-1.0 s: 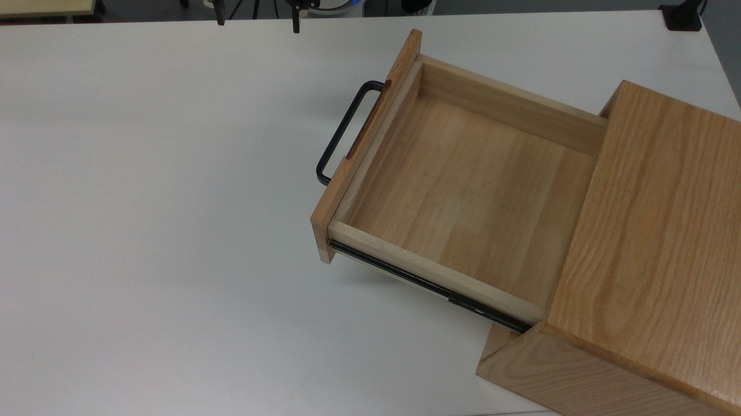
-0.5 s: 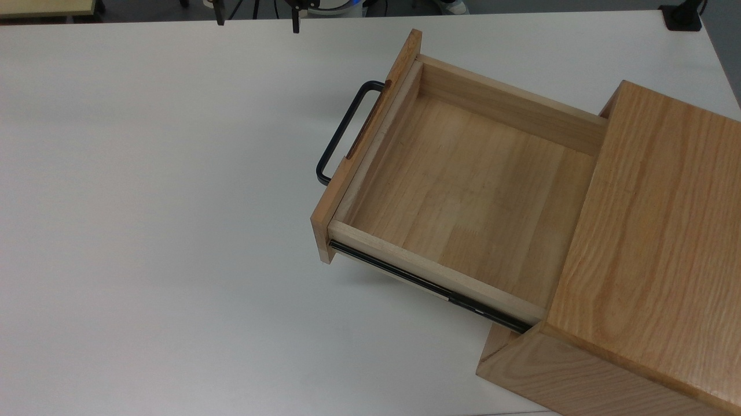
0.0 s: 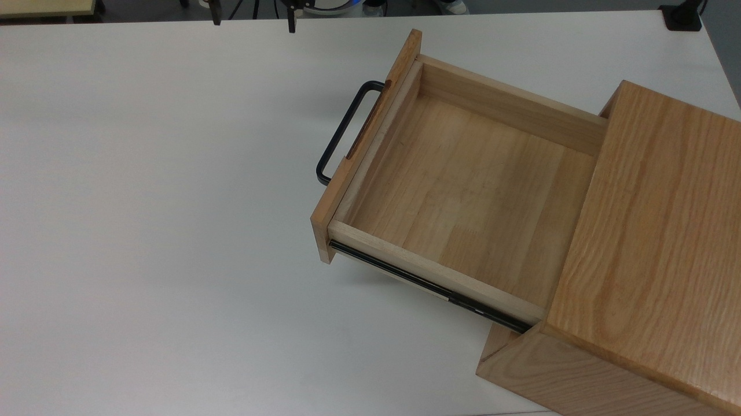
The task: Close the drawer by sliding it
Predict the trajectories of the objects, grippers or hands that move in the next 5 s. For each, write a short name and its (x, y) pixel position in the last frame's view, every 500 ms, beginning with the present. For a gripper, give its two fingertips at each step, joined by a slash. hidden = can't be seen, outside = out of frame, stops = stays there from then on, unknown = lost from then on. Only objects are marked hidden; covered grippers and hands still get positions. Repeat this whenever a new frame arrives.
wooden drawer with black handle: (461, 184) (461, 184) (461, 184) (461, 184) (465, 186) (507, 202) (567, 226) (621, 246) (652, 259) (673, 267) (680, 269)
gripper: (222, 23)/(290, 29) (219, 47)/(283, 36) (264, 80)/(272, 79) (313, 117)/(313, 117) (329, 140)/(330, 141) (353, 163)/(353, 163) (410, 184)/(410, 184) (460, 201)/(460, 202) (482, 220)/(482, 221) (509, 227)/(510, 227) (499, 233)/(499, 233)

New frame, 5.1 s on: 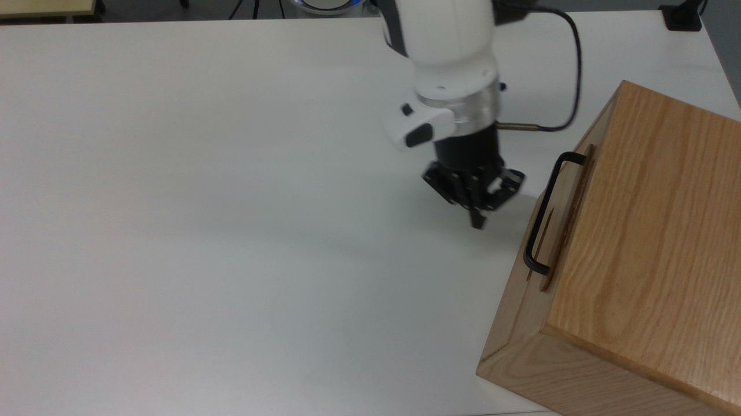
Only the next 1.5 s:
gripper: (482, 225)/(483, 225) (388, 157)/(389, 158) (274, 61)/(312, 76) (227, 15)/(291, 28)

